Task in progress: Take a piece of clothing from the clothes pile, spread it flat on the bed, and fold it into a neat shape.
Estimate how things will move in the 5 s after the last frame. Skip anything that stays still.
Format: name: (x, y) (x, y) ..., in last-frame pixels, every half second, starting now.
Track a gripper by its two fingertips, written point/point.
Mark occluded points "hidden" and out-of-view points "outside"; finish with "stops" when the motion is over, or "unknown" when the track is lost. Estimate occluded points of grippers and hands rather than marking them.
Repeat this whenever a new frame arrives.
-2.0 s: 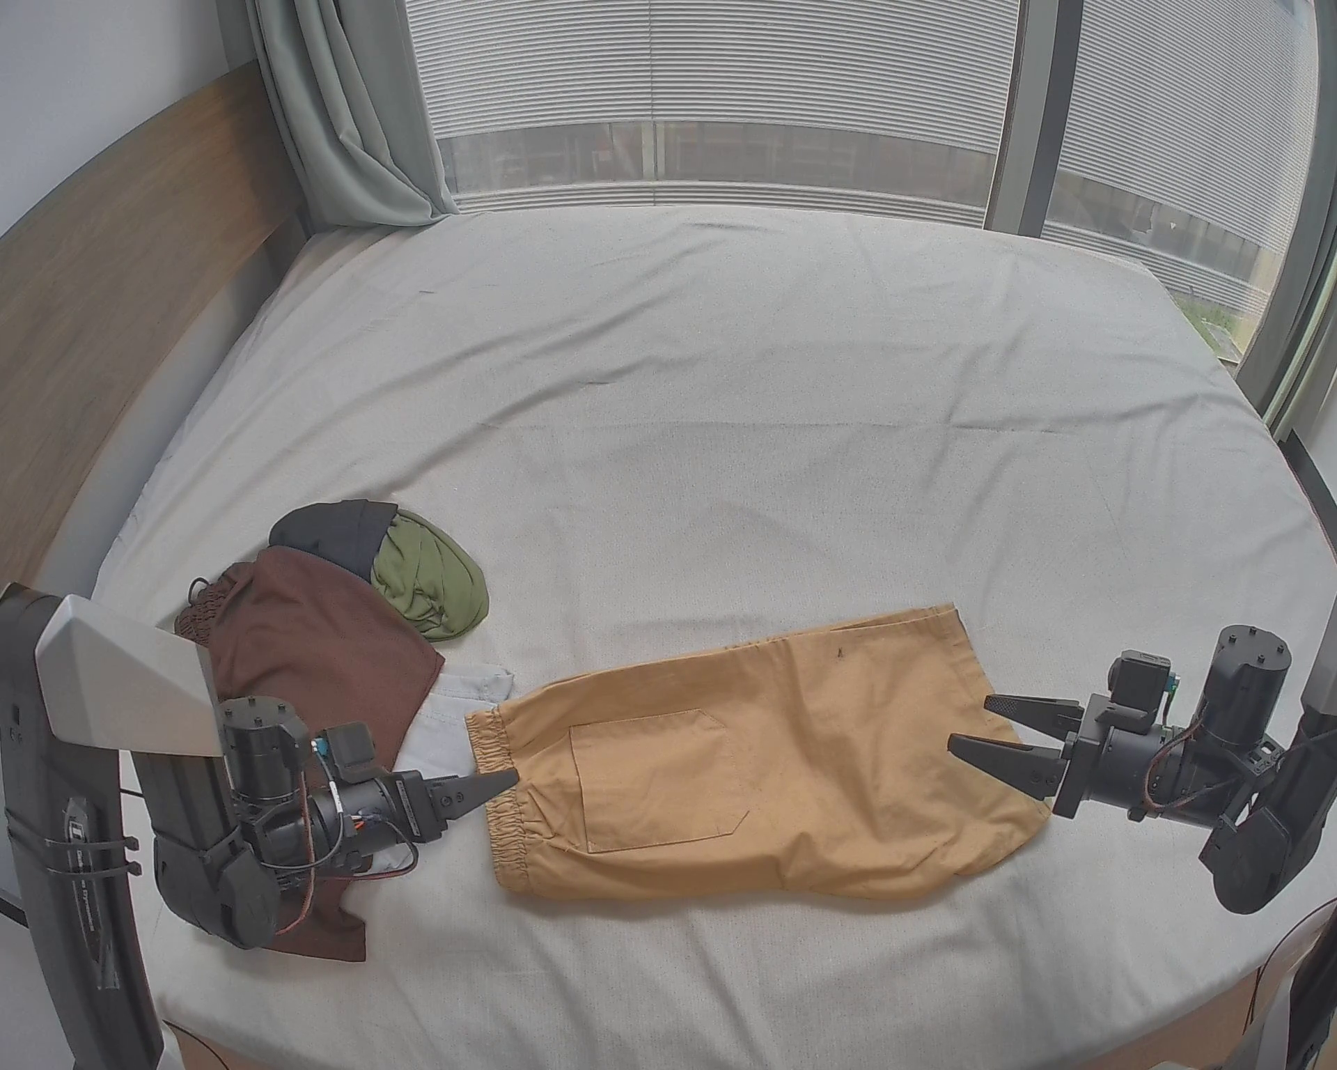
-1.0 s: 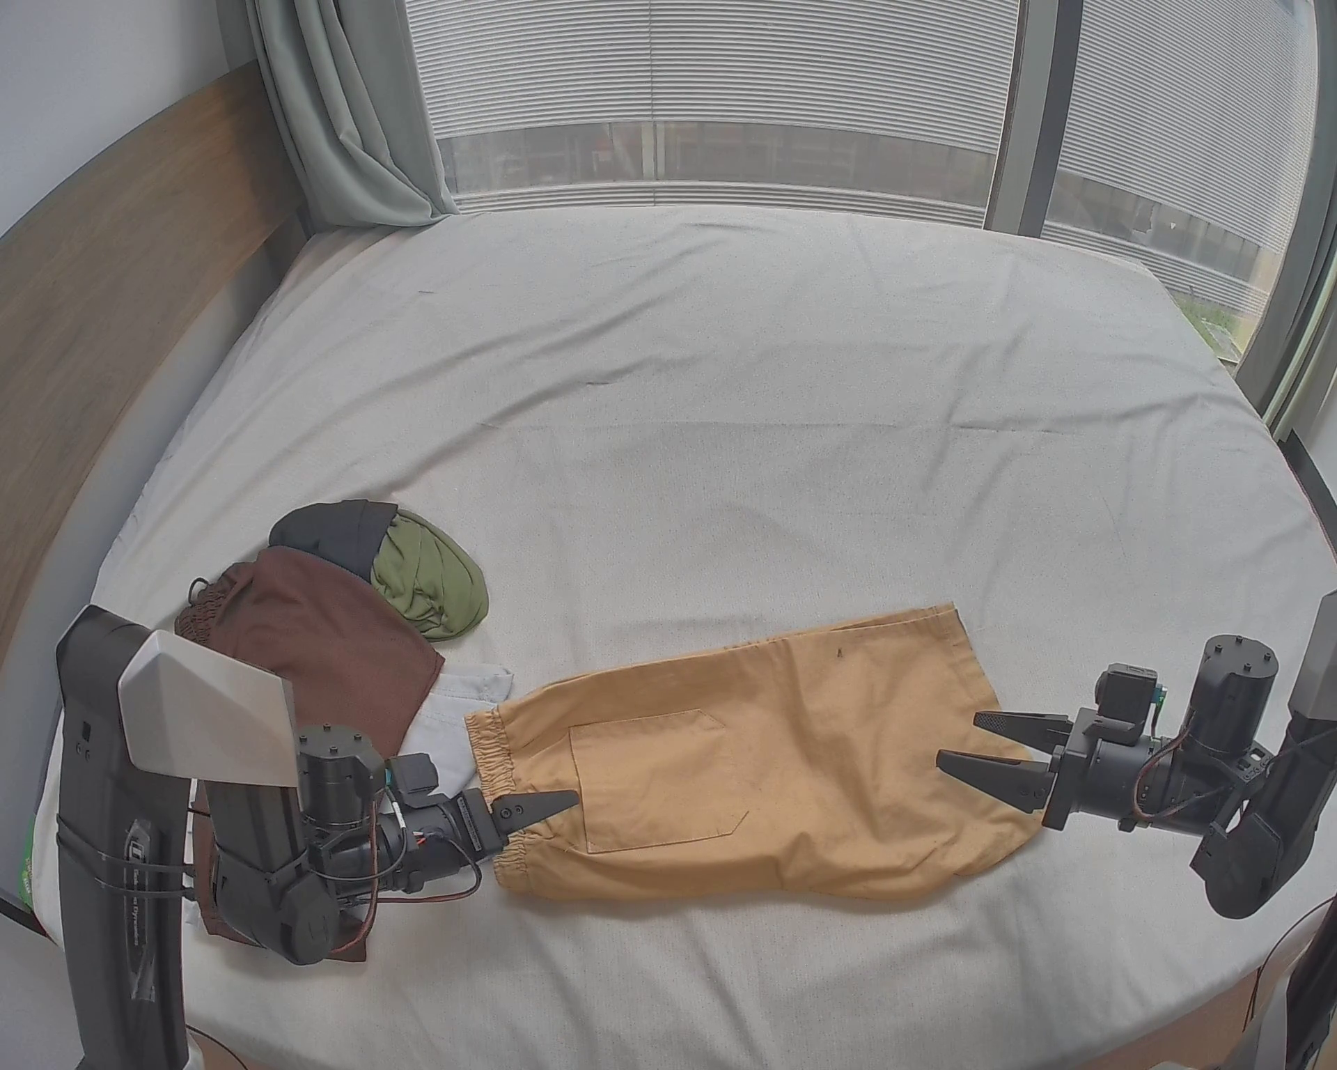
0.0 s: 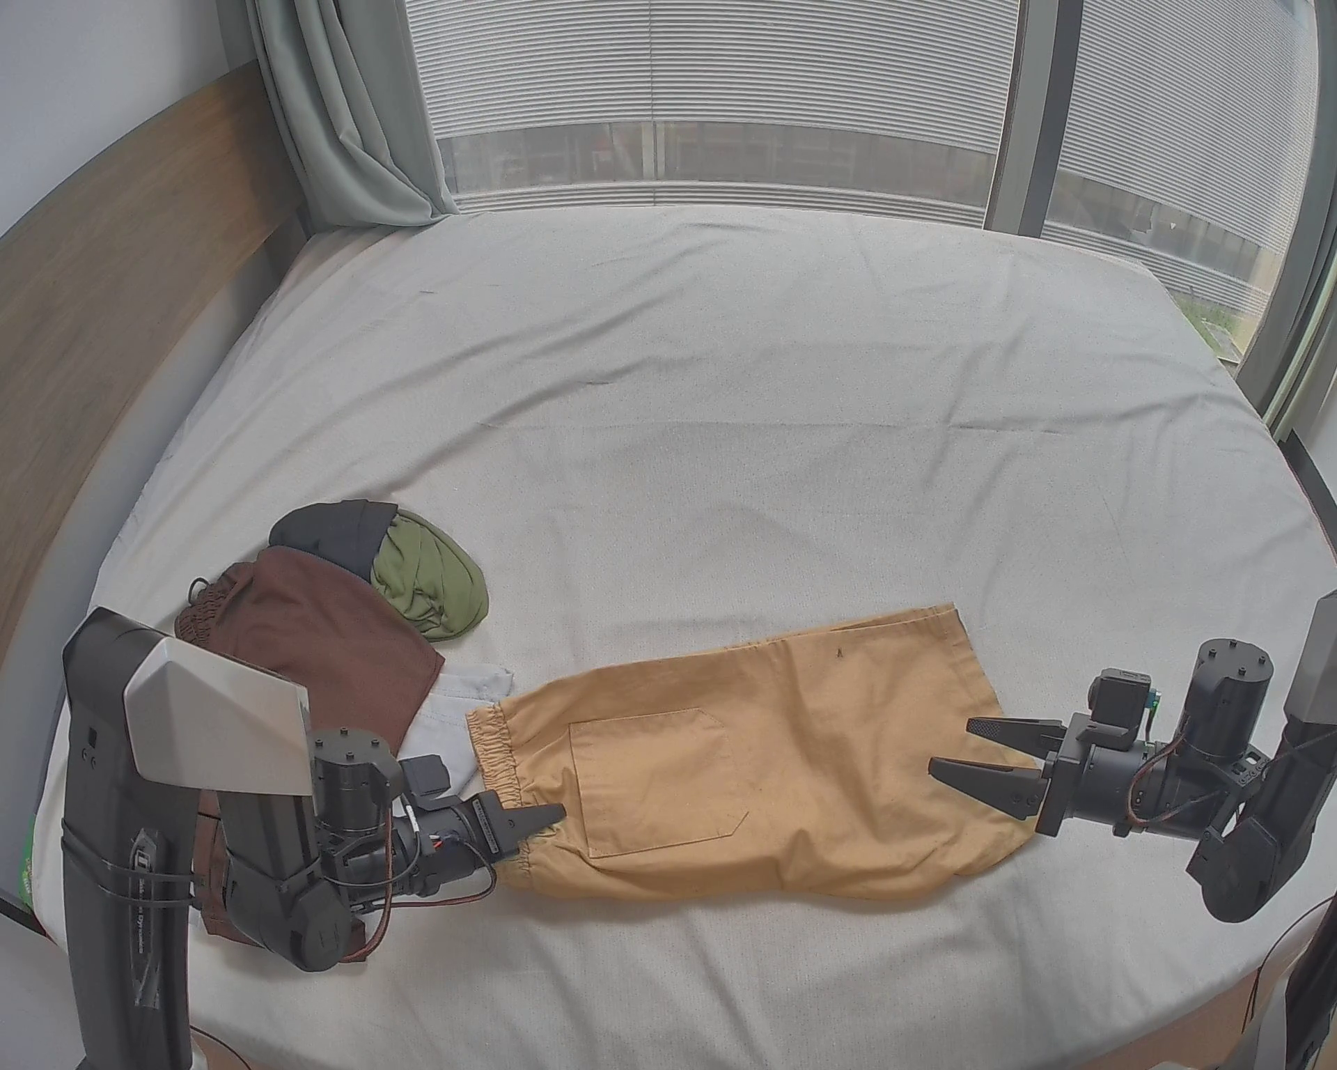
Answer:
tan shorts: (762, 765) (760, 761) (746, 763) (733, 766) (709, 773) (680, 782) (653, 788) (633, 792) (637, 790) (649, 789) (661, 788)
robot's left gripper: (555, 816)/(563, 812) (549, 807)/(556, 804) (533, 802)/(540, 799) (520, 795)/(525, 792) (476, 799)/(482, 796) (447, 804)/(453, 802) (404, 798)/(409, 796) (391, 794)/(396, 792) (399, 782)/(404, 780) (429, 767)/(434, 766) (461, 754)/(467, 752)

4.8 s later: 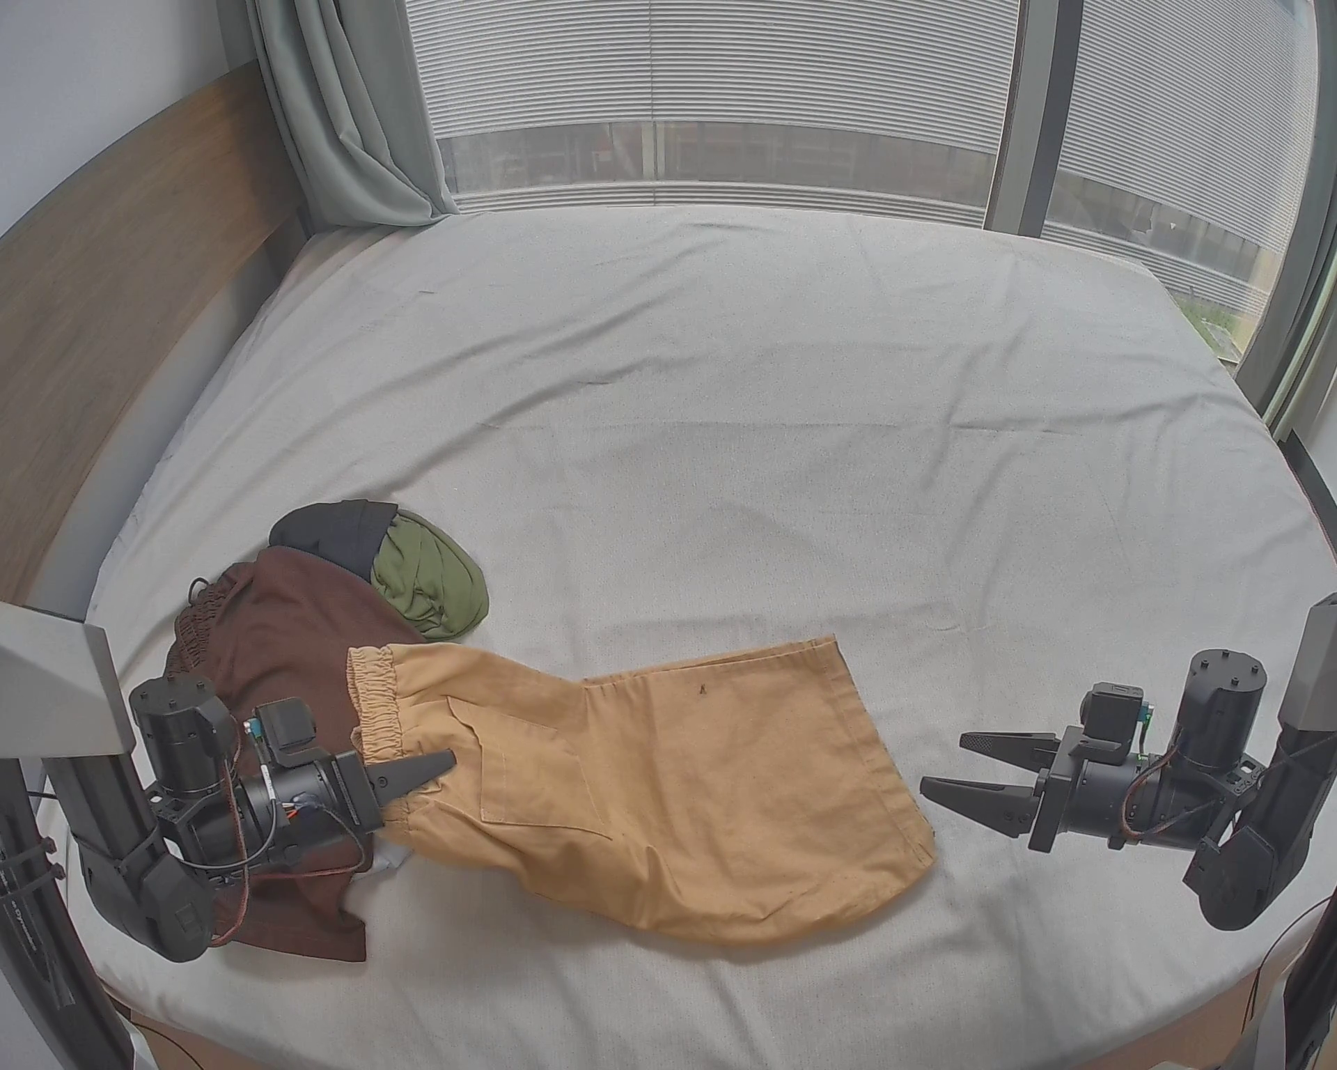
tan shorts: (656, 788) (668, 788) (681, 786) (697, 783) (715, 782) (733, 783) (749, 785) (752, 790) (755, 792) stops
robot's left gripper: (448, 761)/(453, 760) (479, 752)/(485, 751) (505, 741)/(511, 740) (545, 739)/(551, 738) (597, 721)/(603, 719) (655, 739)/(662, 737) (718, 766)/(725, 765) (748, 780)/(756, 779) (751, 790)/(758, 789) (720, 783)/(784, 769) (681, 737)/(745, 720)

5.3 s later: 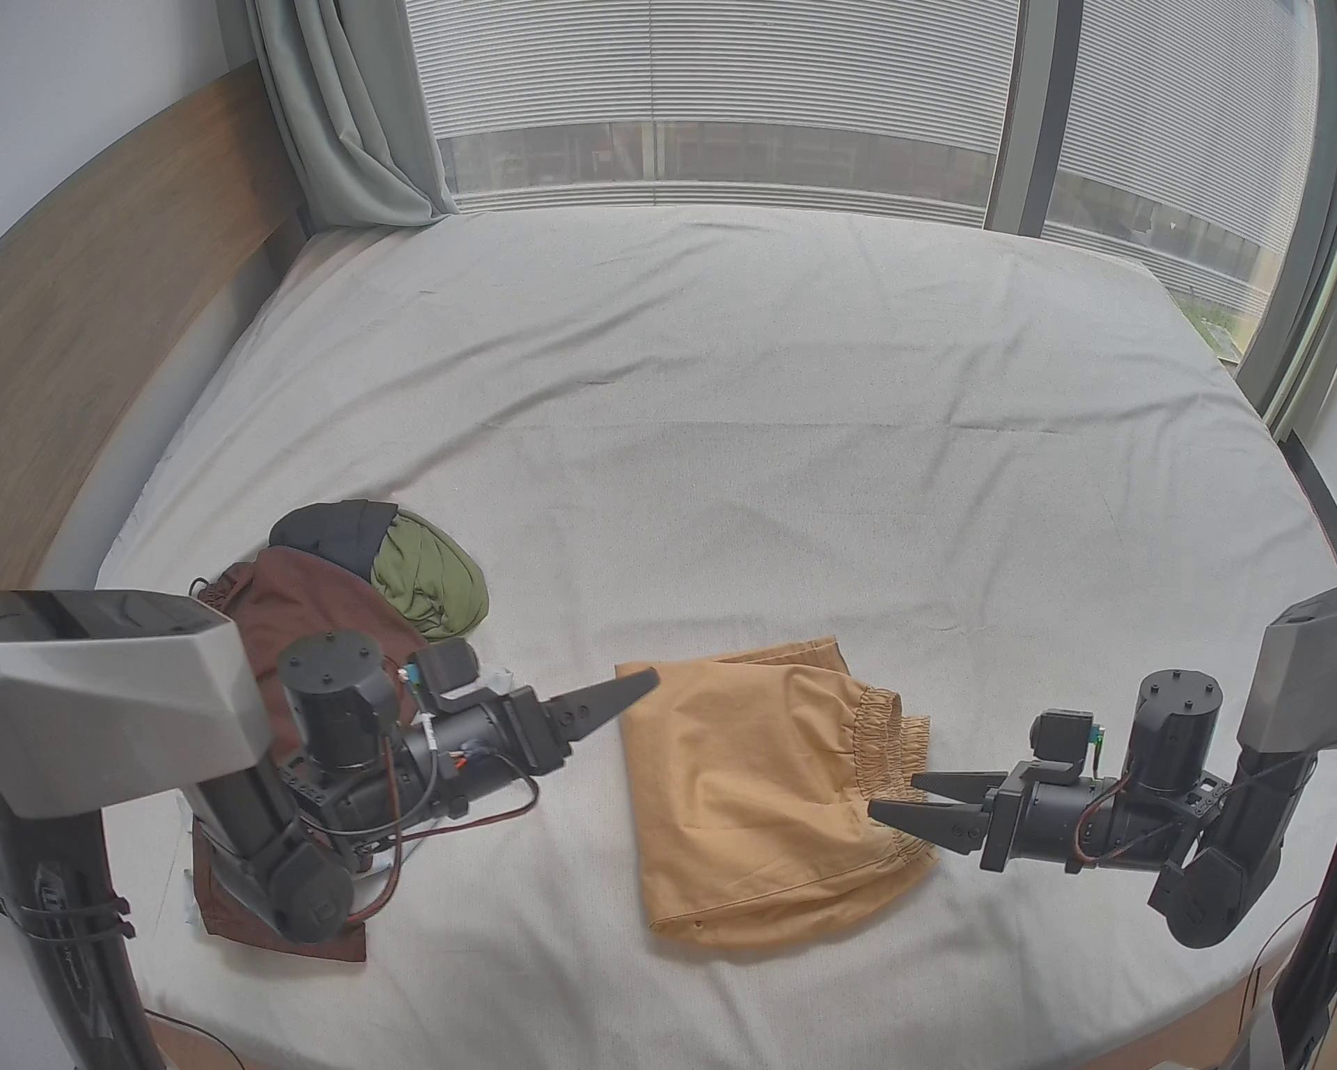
robot's left gripper: (592, 698)/(655, 683) (482, 684)/(549, 684) (464, 675)/(532, 677) (464, 676)/(531, 678) (460, 678)/(528, 679) (464, 677)/(530, 685) (445, 669)/(520, 718) (438, 655)/(508, 734) stops
robot's right gripper: (873, 803)/(915, 775) (840, 846)/(887, 820) (832, 879)/(887, 860) (822, 781)/(874, 767) (818, 719)/(877, 724) (818, 729)/(878, 735) (855, 761)/(907, 746) (893, 821)/(944, 794) (884, 850)/(937, 827) (865, 853)/(917, 835) (841, 851)/(892, 835)

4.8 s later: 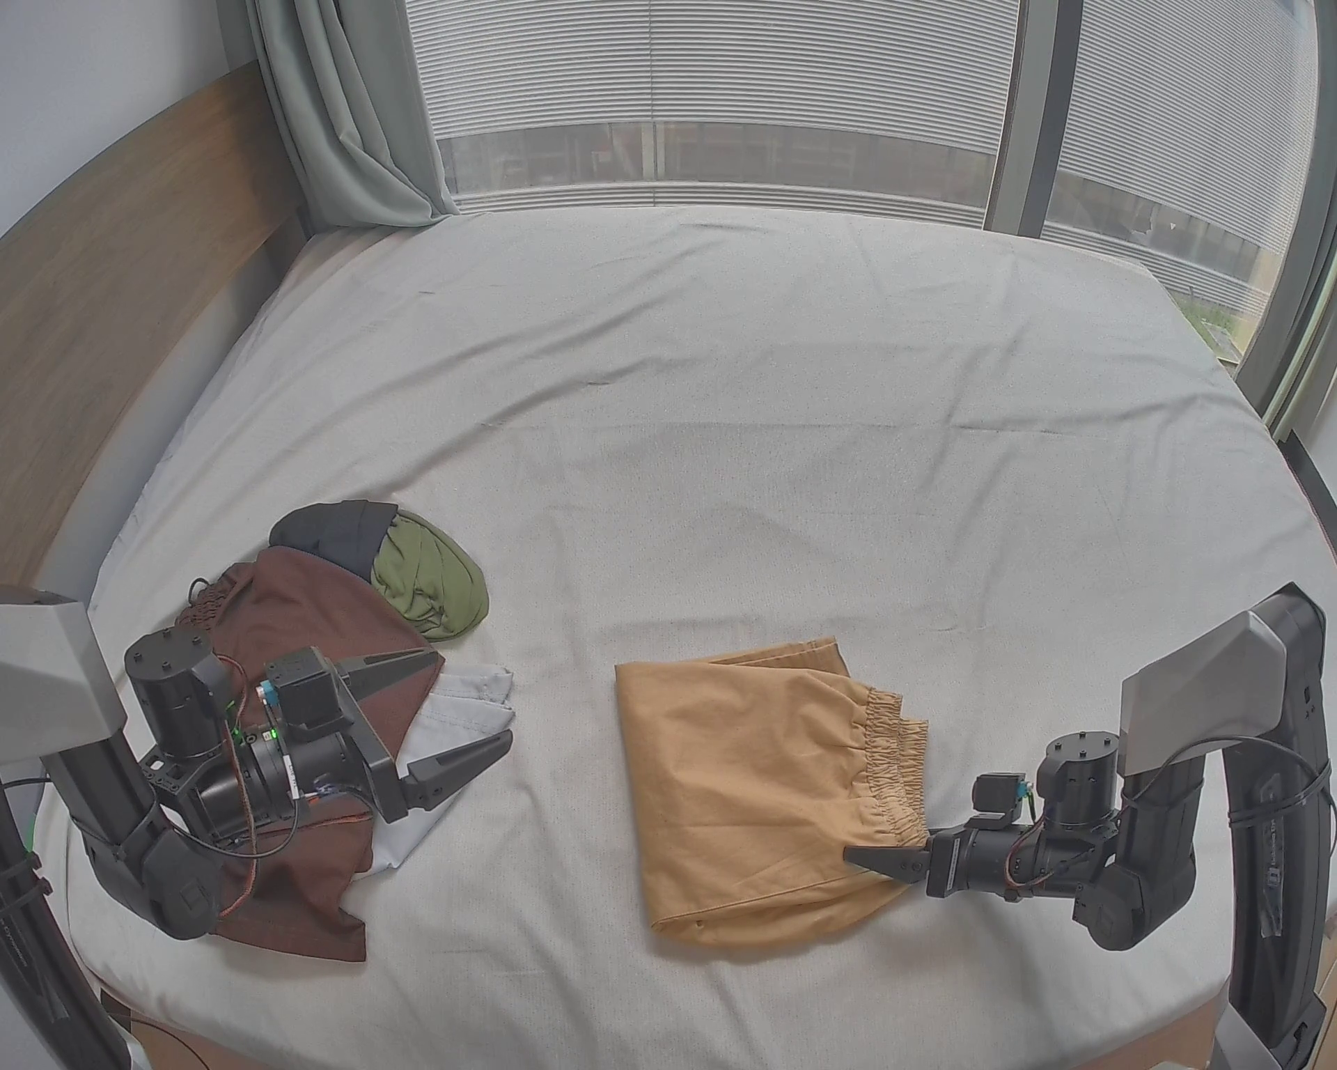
tan shorts: (765, 796) (765, 795) (764, 793) (766, 787) (774, 773) (782, 761) (785, 753) (788, 745) (785, 721) (777, 686) (762, 617)
robot's left gripper: (438, 659)/(507, 738) (440, 663)/(510, 743) (440, 663)/(509, 743) (439, 666)/(509, 745) (439, 669)/(509, 749) (441, 674)/(510, 754) (393, 670)/(478, 729) (372, 655)/(463, 691) (360, 643)/(450, 673) stops
robot's right gripper: (847, 852)/(898, 837) (842, 849)/(889, 835) (861, 846)/(871, 843) (859, 813)/(869, 810) (863, 765)/(873, 761) (864, 746)/(872, 742) (867, 730)/(875, 727) (866, 723)/(874, 719) (856, 696)/(865, 693) (848, 636)/(855, 635) (838, 543)/(844, 545)

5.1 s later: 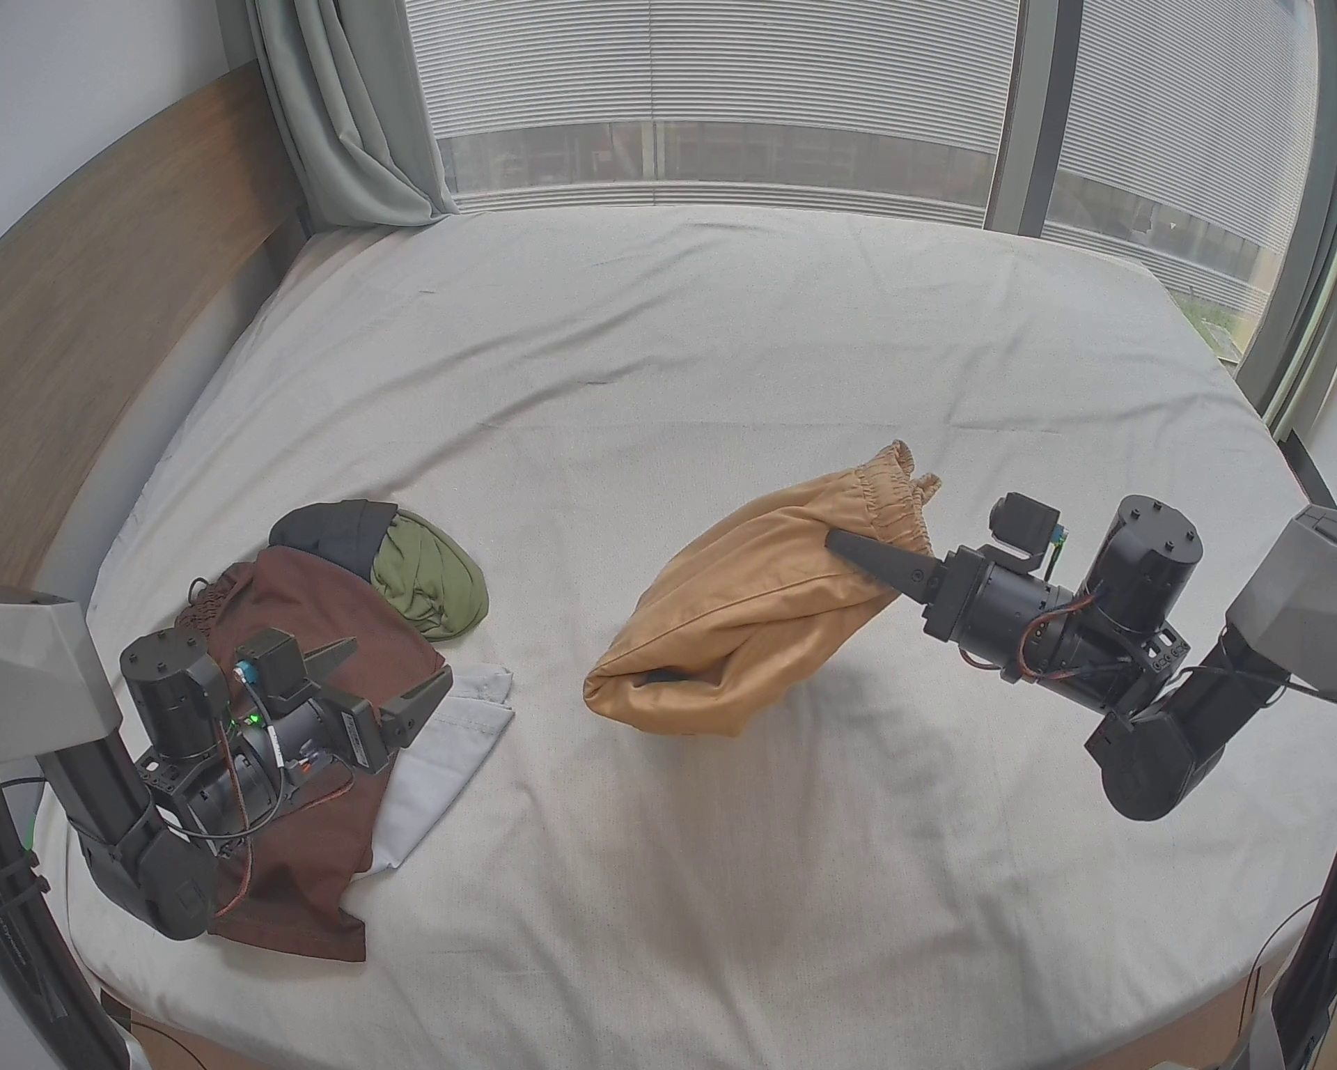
tan shorts: (758, 602) (730, 565) (714, 505) (712, 473) (712, 456) (702, 472) (697, 553) (699, 581) (702, 594) stops
robot's right gripper: (831, 533)/(837, 535) (793, 492)/(800, 496) (769, 431)/(776, 437) (768, 427)/(775, 433) (766, 387)/(772, 394) (748, 408)/(754, 415) (761, 526)/(767, 531) (771, 593)/(777, 597) (767, 606)/(777, 612) (810, 589)/(838, 614) (822, 546)/(849, 572)

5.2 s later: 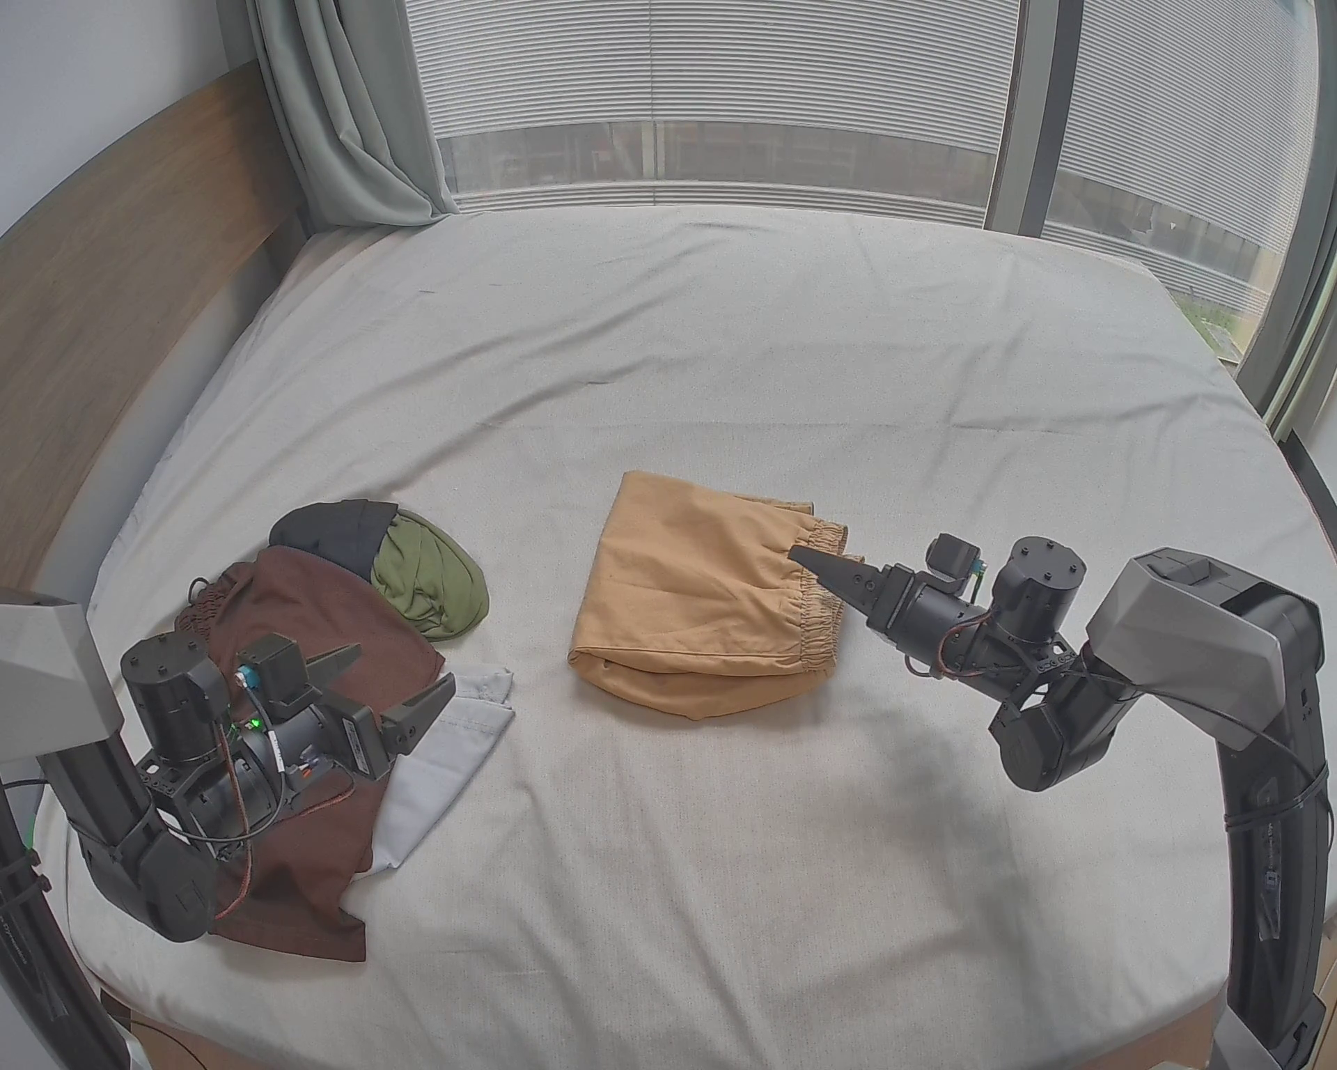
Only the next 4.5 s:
robot's left gripper: (363, 652)/(451, 684) (362, 654)/(451, 685) (362, 654)/(451, 685) (364, 657)/(453, 689) (390, 703)/(478, 756) (382, 717)/(473, 805) (324, 688)/(419, 803) (232, 725)/(331, 854) (139, 775)/(239, 908) (94, 844)/(197, 966)
robot's right gripper: (797, 548)/(825, 573) (776, 568)/(805, 589) (763, 600)/(796, 616) (785, 564)/(820, 577) (849, 683)/(908, 638) (950, 698)/(1016, 631) (1057, 690)/(1121, 608) (1181, 689)/(1237, 588) (1264, 819)/(1319, 691) (1242, 939)/(1314, 832)

